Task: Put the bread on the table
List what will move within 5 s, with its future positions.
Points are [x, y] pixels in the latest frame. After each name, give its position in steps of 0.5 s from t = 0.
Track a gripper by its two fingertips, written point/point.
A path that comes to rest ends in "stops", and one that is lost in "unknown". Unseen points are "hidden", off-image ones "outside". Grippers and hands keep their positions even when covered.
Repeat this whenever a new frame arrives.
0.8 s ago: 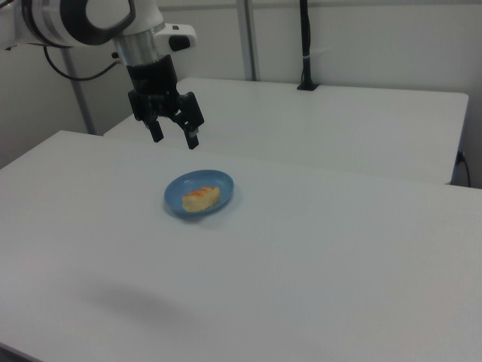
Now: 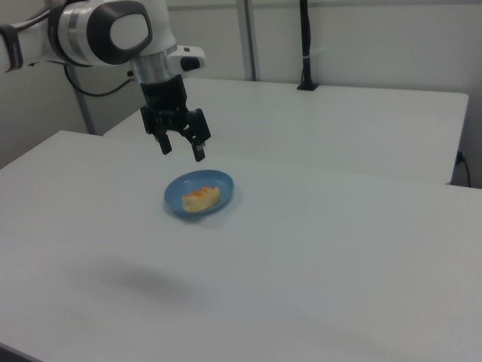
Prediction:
toasted bread roll: [201, 199] [201, 199] [201, 199] [201, 199] [201, 199] [201, 199] [219, 199] [243, 199] [267, 199] [295, 244] [301, 252]
gripper: [201, 159]/[171, 153] [201, 159]/[170, 153] [203, 170]/[173, 164] [199, 181]/[178, 167] [198, 197]/[179, 185] [205, 200]/[185, 191] [200, 205]/[192, 201] [200, 177]/[195, 176] [266, 203]/[259, 202] [295, 247]/[287, 245] [317, 256]/[296, 254]

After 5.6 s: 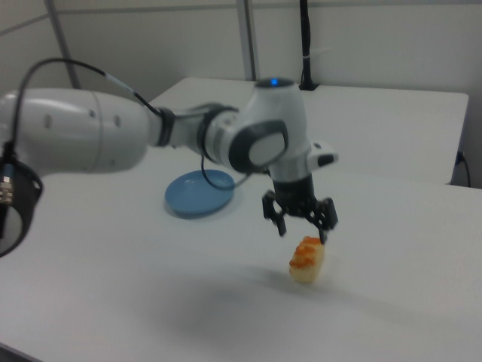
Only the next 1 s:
gripper: [324, 241]/[286, 235] [249, 172]/[216, 161] [179, 143]/[147, 135]

